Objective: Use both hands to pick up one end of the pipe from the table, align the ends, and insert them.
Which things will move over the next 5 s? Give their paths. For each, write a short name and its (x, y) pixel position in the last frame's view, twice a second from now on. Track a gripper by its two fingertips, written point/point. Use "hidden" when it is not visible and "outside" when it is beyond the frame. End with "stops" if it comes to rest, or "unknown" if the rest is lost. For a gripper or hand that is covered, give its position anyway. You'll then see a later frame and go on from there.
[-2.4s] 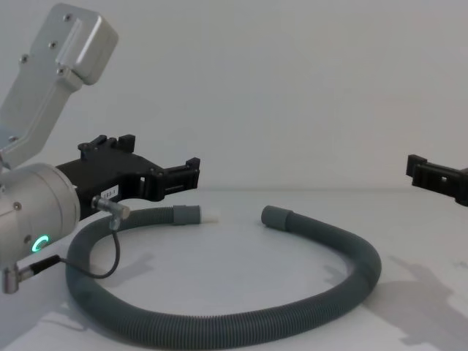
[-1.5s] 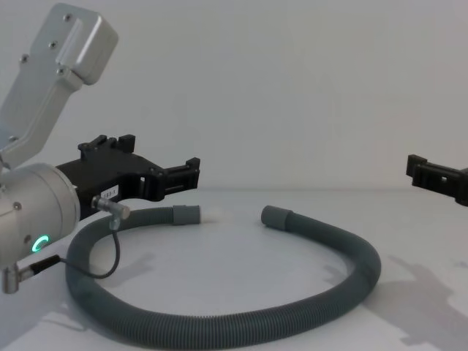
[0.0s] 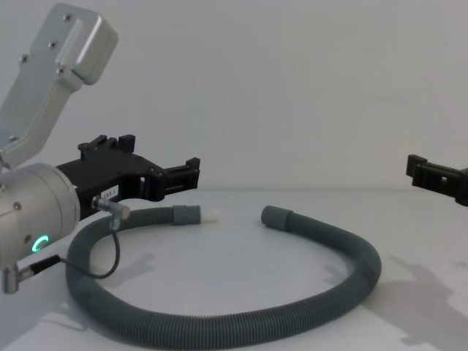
robot's left gripper: (136, 139)/(197, 163) (136, 139)/(197, 163) (136, 139)/(197, 163) (136, 141)/(197, 164) (129, 160)/(188, 178) (114, 158)/(172, 172) (97, 158)/(154, 167) (77, 174)/(135, 180) (76, 188)/(130, 197) (75, 203)/(126, 215) (83, 201)/(131, 215)

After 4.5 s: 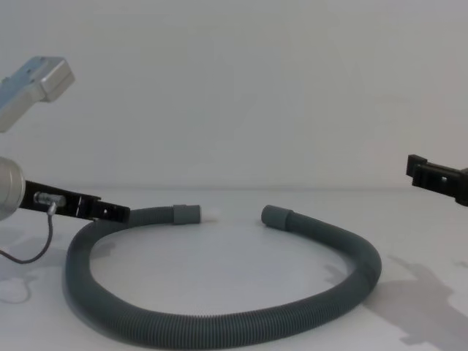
robot's left gripper: (75, 203)/(126, 215) (83, 201)/(131, 215) (97, 194)/(141, 211) (104, 201)/(146, 218) (110, 203)/(152, 219) (111, 203)/(154, 218) (111, 202)/(154, 216) (103, 202)/(148, 217) (101, 206)/(145, 220) (99, 212)/(141, 224) (107, 216)/(131, 224)

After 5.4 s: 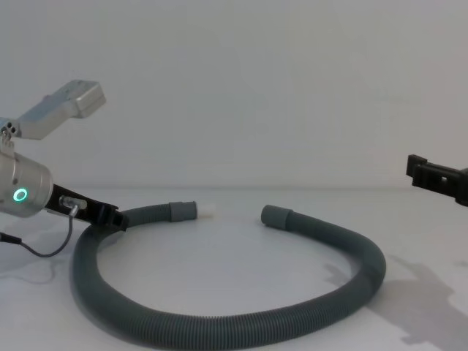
robot's right gripper: (407, 161)/outside (407, 161)/outside (405, 157)/outside (369, 121)/(434, 110) (319, 118)/(379, 104) (292, 154)/(347, 138) (283, 170)/(334, 152) (287, 184)/(334, 159) (292, 205)/(334, 177) (292, 226)/(331, 199) (290, 227)/(330, 206)

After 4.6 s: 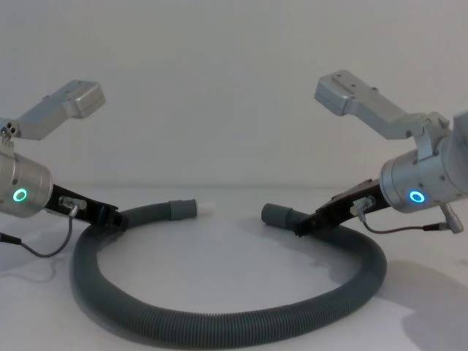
robot's right gripper: (292, 227)/(331, 201) (290, 228)/(330, 208) (289, 230)/(329, 214) (289, 232)/(330, 217) (289, 232)/(329, 218) (291, 231)/(327, 219) (289, 232)/(330, 218) (290, 232)/(329, 218) (291, 232)/(327, 219) (293, 231)/(325, 220) (295, 230)/(323, 220)

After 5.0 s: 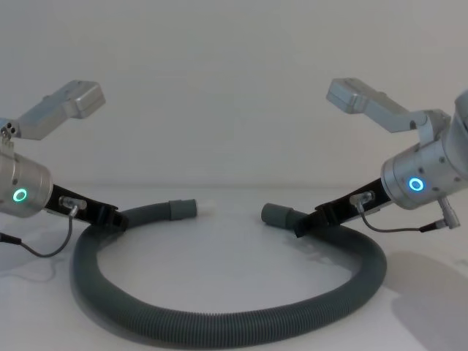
gray corrugated hose: (224, 279) (224, 279) (224, 279) (224, 280) (222, 282) (221, 282) (221, 277) (222, 260) (222, 244) (225, 227) (232, 212)
robot's left gripper: (111, 218)/(124, 222) (111, 218)/(124, 222) (111, 218)/(124, 222) (111, 218)/(124, 222) (111, 218)/(124, 222) (111, 218)/(124, 222) (111, 218)/(124, 222) (111, 218)/(124, 222) (110, 199)/(122, 204) (122, 160)/(134, 167) (134, 130)/(145, 137)
robot's right gripper: (295, 230)/(323, 220) (297, 230)/(321, 221) (299, 229)/(319, 222) (302, 228)/(318, 222) (303, 227)/(316, 223) (304, 227)/(316, 223) (301, 210)/(312, 207) (294, 168)/(305, 165) (296, 158)/(306, 154) (301, 157)/(311, 152) (300, 148)/(308, 143)

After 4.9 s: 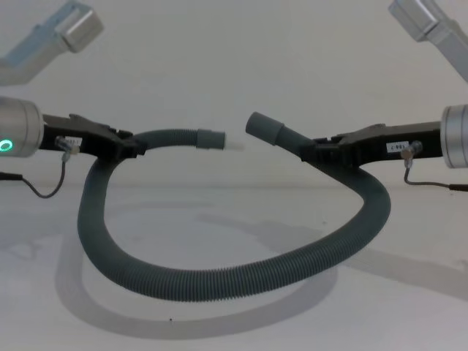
gray corrugated hose: (232, 216) (232, 197) (232, 196) (232, 194) (233, 194) (233, 196) (234, 193) (236, 194) (238, 197) (238, 201) (232, 200)
robot's left gripper: (134, 136)/(145, 143) (130, 111)/(141, 119) (125, 89)/(135, 98) (131, 66)/(141, 75) (136, 61)/(146, 71) (131, 62)/(142, 71) (130, 60)/(141, 70) (129, 58)/(139, 68) (140, 65)/(149, 75) (144, 68)/(152, 79) (131, 66)/(140, 77)
robot's right gripper: (300, 151)/(309, 146) (303, 133)/(312, 128) (320, 128)/(328, 124) (323, 128)/(331, 124) (325, 118)/(334, 114) (331, 116)/(339, 112) (333, 113)/(342, 109) (335, 117)/(343, 112) (335, 117)/(343, 112) (334, 120)/(342, 115) (333, 125)/(340, 119)

